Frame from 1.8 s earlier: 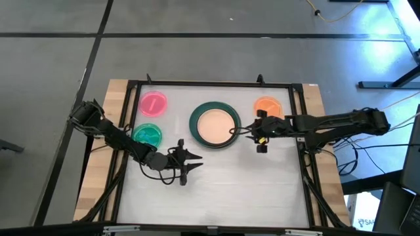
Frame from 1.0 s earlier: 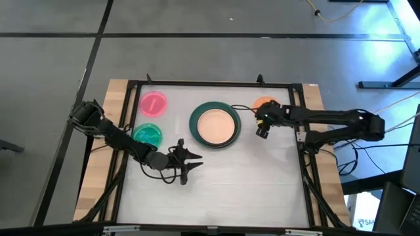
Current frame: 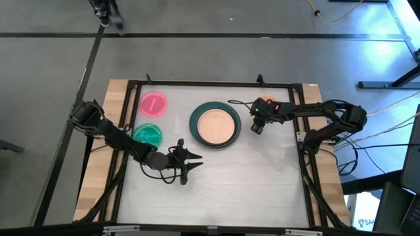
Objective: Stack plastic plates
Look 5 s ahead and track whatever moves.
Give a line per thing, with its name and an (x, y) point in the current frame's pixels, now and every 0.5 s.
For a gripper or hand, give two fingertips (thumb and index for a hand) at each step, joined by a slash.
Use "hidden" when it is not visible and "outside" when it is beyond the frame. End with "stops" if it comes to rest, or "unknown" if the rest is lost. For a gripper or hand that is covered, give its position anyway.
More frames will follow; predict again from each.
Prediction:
orange plastic plate: (268, 108) (265, 105) (260, 104) (250, 104) (233, 113) (220, 122) (216, 125) stops
hand on the left: outside outside (102, 28)/(100, 32) (83, 60)/(79, 66) outside (30, 90)/(26, 98) (19, 129)/(14, 137) (11, 158)/(6, 166) (14, 155)/(8, 160) outside outside
hand on the right: outside outside outside (140, 9)/(142, 14) (103, 58)/(108, 64) (100, 80)/(106, 85) (86, 89)/(93, 92) (69, 106)/(77, 106) (57, 117)/(67, 115) (55, 116)/(65, 114) (53, 114)/(62, 113)
robot's left gripper: (202, 158)/(203, 163) (202, 158)/(203, 163) (202, 158)/(203, 163) (202, 158)/(203, 163) (202, 158)/(203, 163) (202, 158)/(203, 163) (202, 158)/(203, 163) (201, 159)/(202, 164) (190, 153)/(191, 158) (162, 146)/(165, 149) (156, 142)/(159, 145)
robot's right gripper: (256, 120)/(259, 115) (257, 117)/(257, 117) (255, 117)/(255, 117) (251, 116)/(251, 116) (241, 123)/(241, 123) (225, 133)/(225, 133) (222, 135)/(222, 133) (227, 147)/(226, 141) (239, 163)/(237, 157) stops

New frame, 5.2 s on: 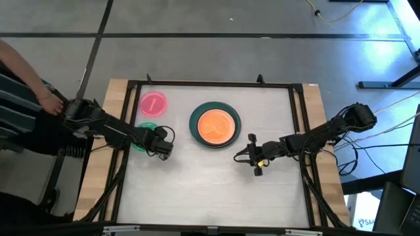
translucent green plate: (146, 136) (150, 132) (166, 132) (187, 128) (208, 124) (216, 125) stops
translucent pink plate: (153, 104) (153, 104) (153, 104) (153, 104) (153, 104) (153, 104) (153, 104) (153, 104) (154, 103) (153, 102) (162, 101)
hand on the left: outside outside (26, 100)/(21, 105) (38, 87)/(34, 92) (49, 73)/(47, 79) (56, 30)/(55, 36) (50, 7)/(48, 11) outside outside outside (77, 5)/(75, 9)
hand on the right: (52, 113)/(60, 112) (50, 73)/(56, 76) (35, 41)/(41, 43) (70, 32)/(75, 36) (105, 24)/(110, 28) (125, 14)/(129, 20) (85, 18)/(90, 23) (53, 10)/(59, 13) outside outside (120, 4)/(124, 7)
robot's left gripper: (156, 143)/(159, 146) (160, 144)/(160, 144) (171, 143)/(171, 143) (196, 143)/(196, 144) (214, 138)/(215, 138) (216, 133)/(216, 136) (202, 129)/(204, 134) (167, 116)/(171, 120) (160, 112)/(163, 116) (158, 112)/(161, 114) (168, 113)/(168, 113)

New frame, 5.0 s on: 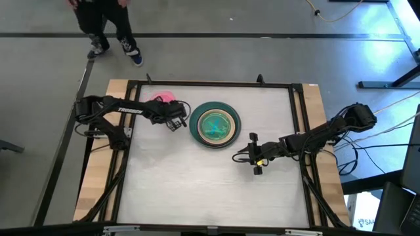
translucent pink plate: (162, 101) (196, 105) (210, 119) (213, 123) stops
hand on the left: (77, 5)/(75, 9) (80, 5)/(77, 10) (80, 5)/(77, 10) (74, 4)/(72, 9) (64, 2)/(62, 6) outside (60, 2)/(58, 6) (79, 4)/(78, 9) (83, 12)/(82, 17) (72, 26)/(70, 31) (44, 50)/(41, 56)
hand on the right: (120, 4)/(124, 7) outside (130, 3)/(133, 7) (120, 3)/(125, 8) (96, 7)/(104, 11) (78, 7)/(83, 11) (97, 5)/(102, 9) (121, 4)/(125, 7) (129, 1)/(133, 4) (127, 18)/(131, 22) (72, 61)/(77, 66)
robot's left gripper: (168, 113)/(168, 113) (196, 118)/(196, 119) (210, 130)/(210, 130) (212, 134)/(212, 135) (211, 132)/(212, 136) (208, 136)/(208, 139) (193, 133)/(194, 136) (181, 130)/(181, 133) (173, 126)/(174, 129) stops
robot's right gripper: (238, 159)/(238, 153) (238, 158)/(238, 152) (238, 158)/(238, 152) (238, 158)/(238, 152) (238, 156)/(238, 150) (238, 156)/(238, 150) (237, 156)/(237, 150) (237, 156)/(236, 150) (236, 158)/(235, 152) (243, 141)/(243, 135) (257, 133)/(258, 128)

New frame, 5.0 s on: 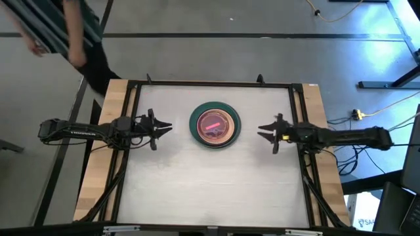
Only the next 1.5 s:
hand on the left: (44, 50)/(41, 56) (37, 105)/(33, 111) outside outside
hand on the right: (72, 61)/(77, 66) (39, 106)/(43, 111) (1, 146)/(3, 153) outside

